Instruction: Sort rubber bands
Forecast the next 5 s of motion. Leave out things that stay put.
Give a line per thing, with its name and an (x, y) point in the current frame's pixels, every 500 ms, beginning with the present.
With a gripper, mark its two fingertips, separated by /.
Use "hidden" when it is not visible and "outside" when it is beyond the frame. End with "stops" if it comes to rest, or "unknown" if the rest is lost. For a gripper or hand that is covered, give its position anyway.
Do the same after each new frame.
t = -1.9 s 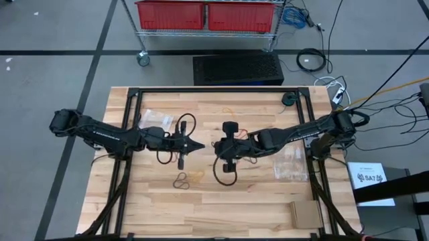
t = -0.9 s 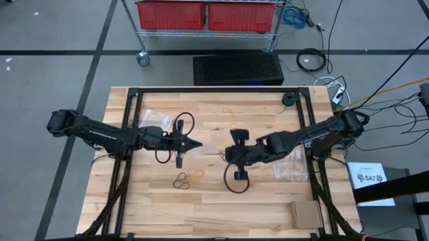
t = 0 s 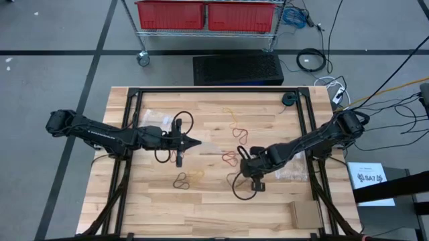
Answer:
robot's right gripper: (250, 173)/(250, 173) (242, 180)/(242, 180) (239, 182)/(239, 182) (232, 188)/(232, 182) (244, 189)/(244, 181) (247, 181)/(245, 173) (244, 180)/(239, 172) (227, 179)/(225, 173) (248, 174)/(247, 171) (243, 188)/(243, 188) (235, 188)/(235, 188)

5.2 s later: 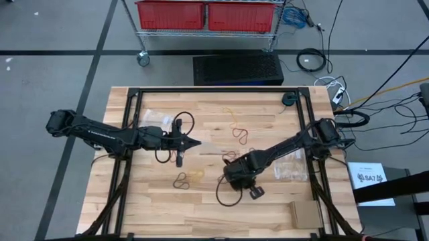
dark rubber band: (227, 179) (227, 179) (227, 179) (227, 179) hidden hidden (221, 171) (219, 171) (218, 170) stops
robot's right gripper: (244, 187)/(244, 187) (242, 186)/(242, 186) (241, 188)/(241, 188) (227, 183)/(227, 183) (224, 179)/(224, 178) (223, 175)/(222, 168) (223, 174)/(222, 165) (221, 174)/(221, 165) (220, 175)/(220, 165) (221, 178)/(221, 169) (219, 172)/(219, 170)

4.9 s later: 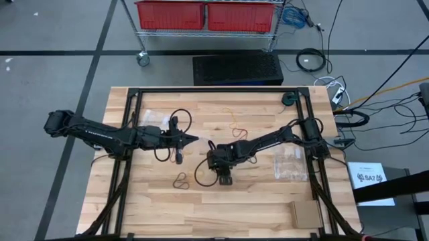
dark rubber band: (217, 169) (216, 168) (216, 161) (218, 148) (219, 141) (219, 137) (217, 137) (214, 141) (212, 145) stops
robot's right gripper: (219, 175)/(219, 169) (218, 170)/(218, 170) (218, 151)/(218, 151) (213, 138)/(213, 138) (217, 129)/(217, 129) (215, 124)/(215, 124) (214, 124)/(214, 124) (210, 130)/(210, 130) (208, 137)/(208, 137) (209, 140)/(209, 140) (209, 141)/(209, 141)

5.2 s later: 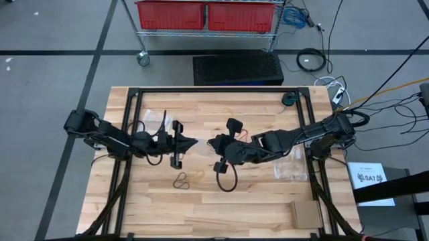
dark rubber band: (211, 147) (210, 144) (210, 142) (212, 145) (211, 147) (210, 148) (208, 149) (205, 150) stops
robot's right gripper: (209, 141)/(209, 141) (210, 140)/(210, 140) (207, 142)/(208, 138) (209, 139)/(209, 134) (218, 158)/(218, 157) (218, 151)/(218, 151) (216, 140)/(216, 140) (214, 148)/(214, 148) (214, 141)/(214, 141) (210, 146)/(210, 146) (207, 140)/(207, 140)

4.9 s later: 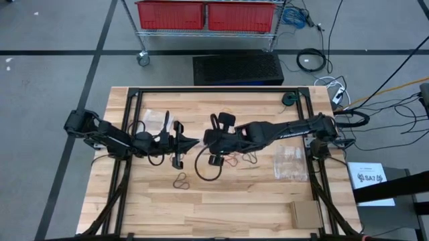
clear plastic bag: (200, 146) (202, 147) (210, 150) (208, 152) (209, 155) (213, 155) (217, 152) stops
dark rubber band: (202, 150) (203, 151) (209, 153) (208, 155) (208, 156) (210, 156) stops
robot's left gripper: (200, 142)/(200, 142) (200, 142)/(200, 142) (208, 146)/(208, 146) stops
robot's right gripper: (208, 138)/(208, 138) (207, 149)/(207, 149) (213, 143)/(213, 143) (201, 152)/(202, 146) (203, 162)/(206, 149) (217, 161)/(219, 147) (242, 153)/(248, 142) (248, 161)/(255, 152) (249, 160)/(257, 152) (246, 163)/(252, 156) (244, 168)/(249, 159)

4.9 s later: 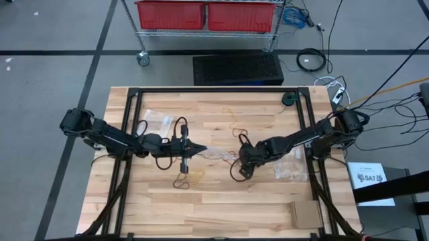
dark brown rubber band: hidden hidden hidden hidden hidden hidden (236, 149) (229, 149) (221, 148) (217, 148) (215, 149)
robot's right gripper: (243, 168)/(249, 159) (245, 168)/(251, 159) (248, 159)/(251, 155) (250, 155)/(251, 155) (249, 159)/(249, 159) (237, 154)/(237, 154) (239, 147)/(239, 147) (232, 147)/(232, 147) (223, 147)/(223, 147) (219, 147)/(219, 147) (217, 149)/(217, 149)

